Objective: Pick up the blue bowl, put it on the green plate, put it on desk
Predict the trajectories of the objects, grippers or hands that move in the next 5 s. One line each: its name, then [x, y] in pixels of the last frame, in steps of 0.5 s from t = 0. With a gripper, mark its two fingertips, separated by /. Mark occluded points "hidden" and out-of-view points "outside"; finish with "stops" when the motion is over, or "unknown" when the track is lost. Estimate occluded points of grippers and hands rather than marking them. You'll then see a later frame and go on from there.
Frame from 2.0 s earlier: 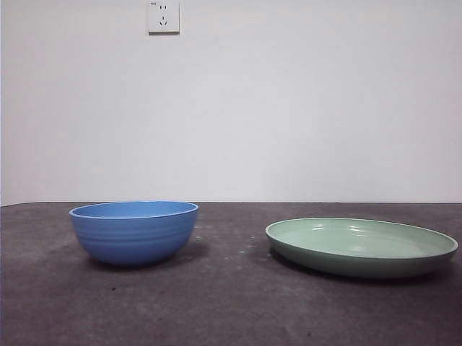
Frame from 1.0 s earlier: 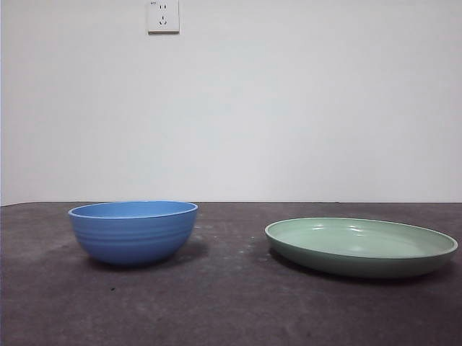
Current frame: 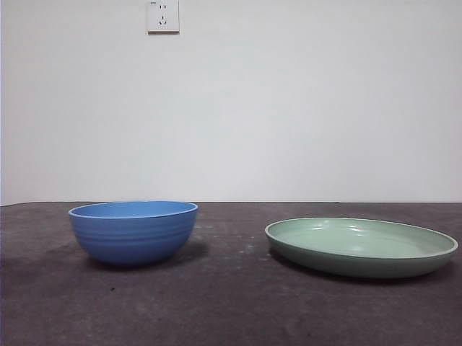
blue bowl: [134, 233] [134, 233] [134, 233] [134, 233] [134, 233] [136, 230] [146, 212] [263, 105] [338, 197] [346, 224] [350, 228]
left gripper: outside outside outside [29, 128]/[79, 104] [65, 205]/[108, 197] [83, 216]/[98, 214] [93, 197]/[105, 196] [207, 105]/[216, 99] [280, 185]/[288, 185] [285, 211]/[297, 210] [272, 174]/[297, 168]

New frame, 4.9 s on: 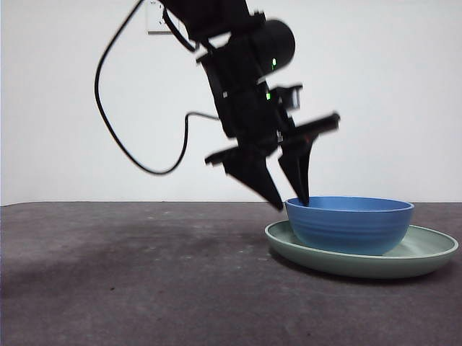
blue bowl: [350, 228] [350, 228] [350, 228] [350, 228] [350, 228] [350, 228] [350, 228] [350, 228] [350, 228] [344, 226] [334, 200]
green plate: [361, 248] [362, 249] [362, 249] [362, 249] [362, 249] [362, 249] [362, 249] [362, 249] [362, 249] [358, 249] [347, 223]
left gripper: [281, 210]/[306, 206] [237, 38]/[261, 24] [151, 46]/[174, 23] [144, 38]/[158, 4] [142, 36]/[155, 0] [142, 36]/[155, 0] [142, 36]/[155, 0] [142, 36]/[155, 0] [142, 36]/[155, 0] [140, 39]/[154, 1] [139, 40]/[154, 1]
right gripper: outside outside outside outside outside [438, 172]/[461, 184] [422, 221]/[461, 231] [426, 239]/[447, 241] [431, 241]/[440, 244] [426, 236]/[434, 239] [414, 205]/[422, 208]

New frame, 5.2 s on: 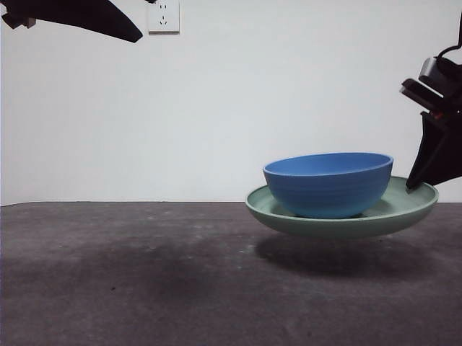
blue bowl: [328, 185] [278, 165] [220, 178] [202, 213] [204, 225] stops
green plate: [341, 207] [289, 188] [228, 201] [212, 236] [213, 247] stops
left gripper: [139, 40]/[154, 1] [139, 40]/[154, 1] [139, 40]/[154, 1] [139, 40]/[154, 1] [139, 40]/[154, 1] [139, 40]/[154, 1] [139, 40]/[154, 1] [139, 40]/[154, 1] [139, 40]/[154, 1] [140, 37]/[153, 3] [145, 26]/[151, 13]
right gripper: [409, 188]/[416, 191] [360, 173]/[367, 175] [306, 186]/[311, 189] [290, 220]/[296, 223] [289, 231]/[298, 236] [286, 210]/[307, 224] [310, 135]/[333, 149] [352, 57]/[375, 78] [374, 16]/[393, 51] [373, 18]/[390, 49] [378, 28]/[384, 39]

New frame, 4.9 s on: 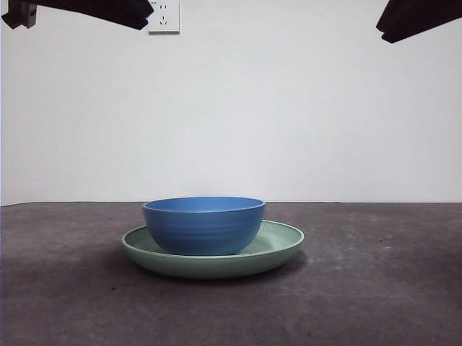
left gripper: [144, 27]/[152, 12] [145, 23]/[151, 14] [137, 8]/[142, 2] outside outside outside outside outside outside outside outside
right gripper: [378, 28]/[385, 40] [378, 30]/[383, 37] [378, 30]/[383, 37] [378, 30]/[383, 37] [378, 30]/[383, 37] [377, 30]/[382, 37] [376, 29]/[381, 36] [375, 28]/[380, 36] [374, 27]/[379, 35] [377, 26]/[382, 33] [388, 19]/[394, 26]

